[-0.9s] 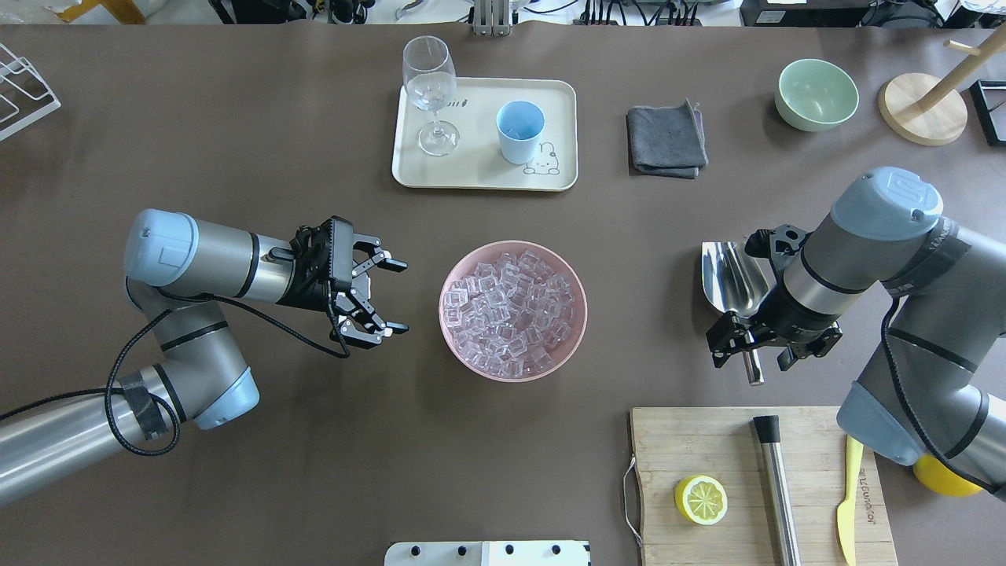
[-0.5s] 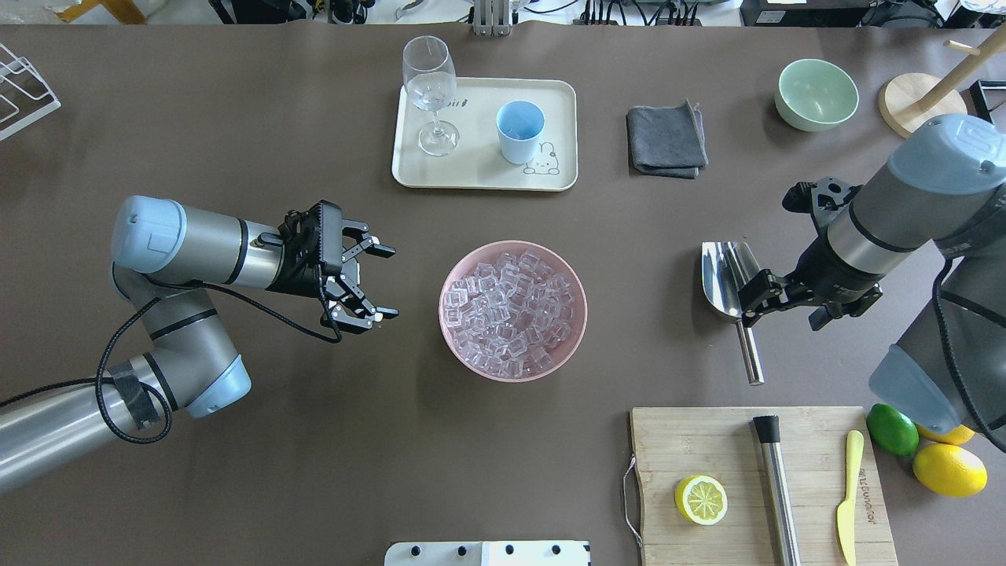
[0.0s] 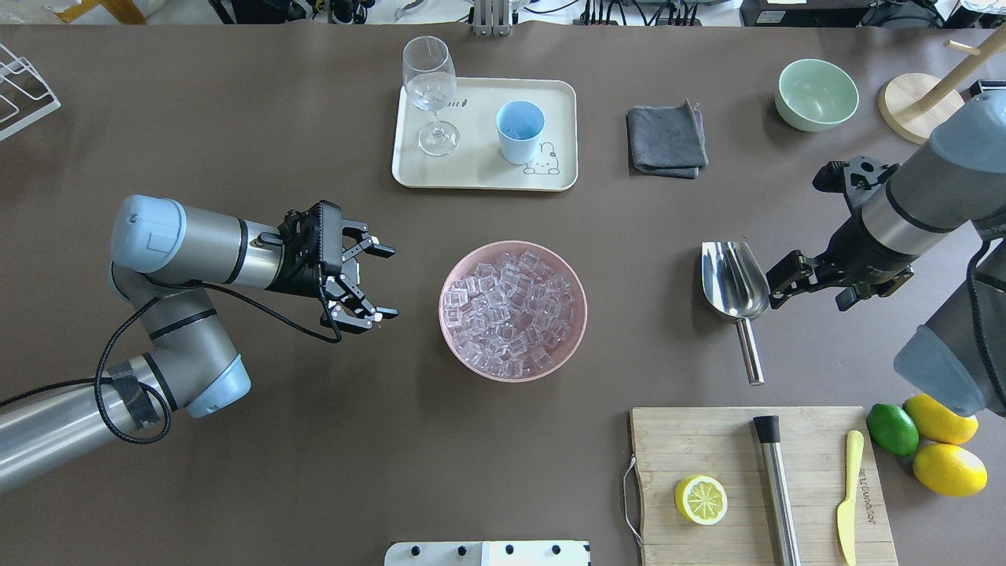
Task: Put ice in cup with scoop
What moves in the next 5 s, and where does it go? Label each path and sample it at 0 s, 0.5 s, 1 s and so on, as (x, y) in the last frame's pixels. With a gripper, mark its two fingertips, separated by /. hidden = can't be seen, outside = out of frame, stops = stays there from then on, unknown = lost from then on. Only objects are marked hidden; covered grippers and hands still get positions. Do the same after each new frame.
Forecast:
robot's left gripper: (392, 259)/(394, 315) (388, 260)/(391, 317) (388, 254)/(392, 312) (336, 238)/(345, 296) (200, 193)/(222, 246) outside/(31, 215) outside outside outside outside outside
robot's right gripper: (823, 286)/(886, 286) (967, 266)/outside outside outside outside outside outside outside stops

